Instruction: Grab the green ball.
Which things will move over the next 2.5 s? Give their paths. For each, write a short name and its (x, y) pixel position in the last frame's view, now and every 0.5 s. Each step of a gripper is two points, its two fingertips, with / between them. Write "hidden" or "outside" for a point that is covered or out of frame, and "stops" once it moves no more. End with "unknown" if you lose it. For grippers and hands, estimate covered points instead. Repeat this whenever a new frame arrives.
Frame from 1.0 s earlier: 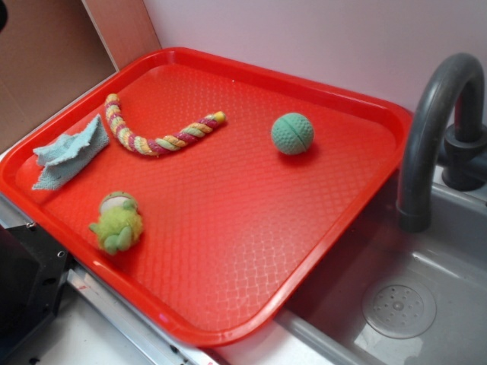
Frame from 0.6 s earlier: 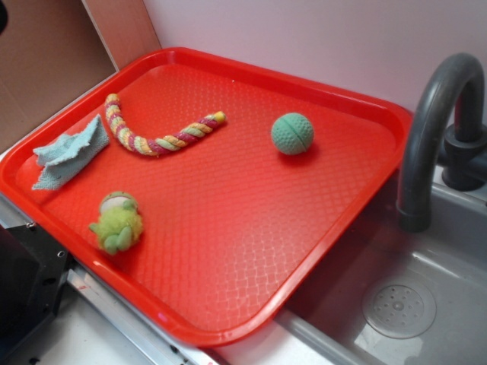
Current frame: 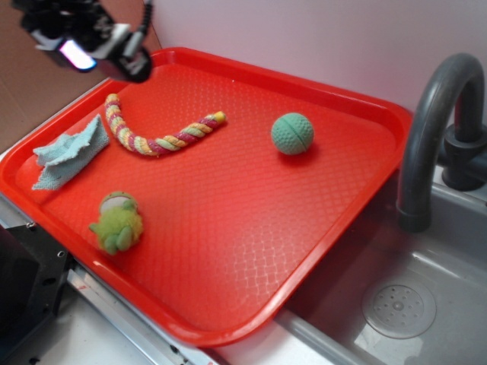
green ball: (292, 134) (292, 134) (291, 133) (285, 129) (258, 108) (232, 86)
robot's right gripper: (103, 68)/(142, 75) (221, 92)/(262, 110) (281, 112)/(322, 134) (301, 139)/(338, 165) (292, 150)/(318, 171) (256, 117)/(280, 129)

